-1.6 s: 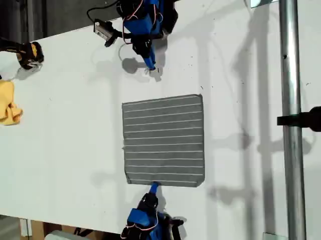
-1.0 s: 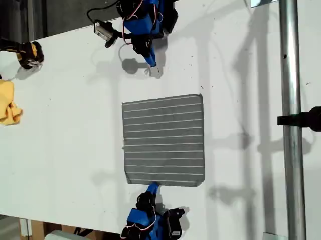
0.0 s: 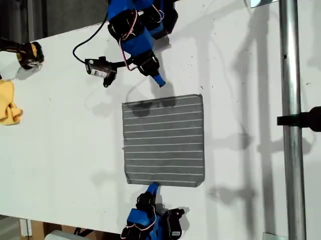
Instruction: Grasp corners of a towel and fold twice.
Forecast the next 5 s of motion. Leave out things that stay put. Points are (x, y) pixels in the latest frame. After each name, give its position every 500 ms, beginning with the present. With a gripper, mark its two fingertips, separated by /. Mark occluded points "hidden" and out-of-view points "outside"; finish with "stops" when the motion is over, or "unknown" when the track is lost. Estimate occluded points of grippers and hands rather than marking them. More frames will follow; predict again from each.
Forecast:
robot's right gripper: (158, 82)/(158, 82) (171, 92)/(171, 92) (175, 93)/(175, 93) (176, 95)/(187, 104) (183, 96)/(195, 106) (186, 93)/(197, 103) (185, 95)/(196, 104) (186, 95)/(195, 102) (187, 98)/(187, 98) stops

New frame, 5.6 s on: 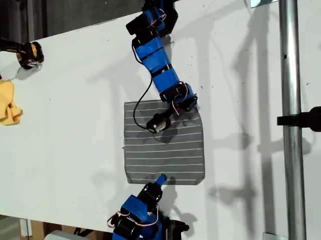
gray striped towel: (164, 142) (164, 142) (164, 142) (164, 142) (164, 142) (164, 142) (164, 142) (162, 142) (162, 142) (159, 142) (149, 144)
robot's left gripper: (166, 174)/(165, 174) (176, 173)/(175, 174) (174, 177)/(165, 183) (179, 180)/(168, 187) (189, 183)/(178, 189) (191, 181)/(181, 188) (194, 178)/(193, 179) (192, 177)/(192, 178) (192, 173)/(191, 173) (186, 171)/(185, 171) (156, 169)/(156, 169)
robot's right gripper: (187, 98)/(187, 98) (187, 98)/(187, 98) (187, 98)/(187, 98) (187, 98)/(187, 98) (187, 98)/(187, 98) (186, 98)/(186, 98) (186, 98)/(186, 98) (186, 99)/(186, 99) (184, 104)/(184, 104) (181, 106)/(181, 107) (145, 114)/(145, 114)

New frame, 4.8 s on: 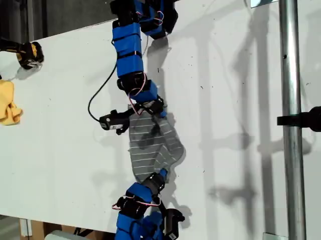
gray striped towel: (153, 143) (143, 144) (133, 145) (135, 145) stops
robot's left gripper: (168, 168)/(168, 168) (141, 171)/(141, 171) (129, 176)/(129, 177) (131, 176)/(131, 177) (142, 176)/(142, 176) (148, 175)/(148, 176) (146, 176)/(143, 188) (140, 180)/(140, 186) (146, 177)/(145, 180) (151, 174)/(151, 174) (152, 174)/(152, 174)
robot's right gripper: (160, 113)/(160, 113) (129, 113)/(130, 113) (113, 110)/(113, 110) (116, 111)/(116, 111) (133, 107)/(133, 108) (138, 104)/(138, 104) (133, 100)/(139, 112) (118, 82)/(120, 96) (137, 64)/(135, 74) (139, 63)/(136, 71) (139, 71)/(137, 83)

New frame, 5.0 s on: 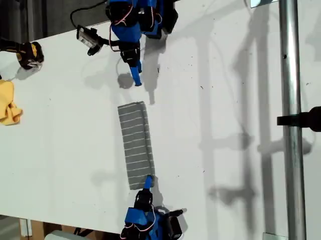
gray striped towel: (137, 145) (137, 145) (137, 145) (137, 139) (138, 124) (141, 108) (143, 106) (143, 115) (142, 119) (140, 121) (140, 121)
robot's right gripper: (139, 71)/(137, 83) (132, 84)/(132, 99) (130, 101)/(131, 116) (129, 108)/(129, 110) (132, 95)/(132, 96) (134, 63)/(134, 63) (132, 84)/(132, 84) (128, 110)/(128, 111) (134, 120)/(134, 120) (128, 131)/(132, 148) (109, 115)/(110, 124)

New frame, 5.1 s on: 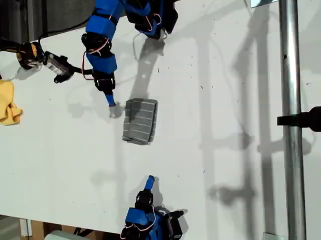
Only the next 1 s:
robot's left gripper: (153, 176)/(153, 177) (160, 179)/(159, 182) (164, 183)/(162, 184)
robot's right gripper: (109, 100)/(109, 103) (142, 71)/(142, 71) (153, 62)/(152, 66)

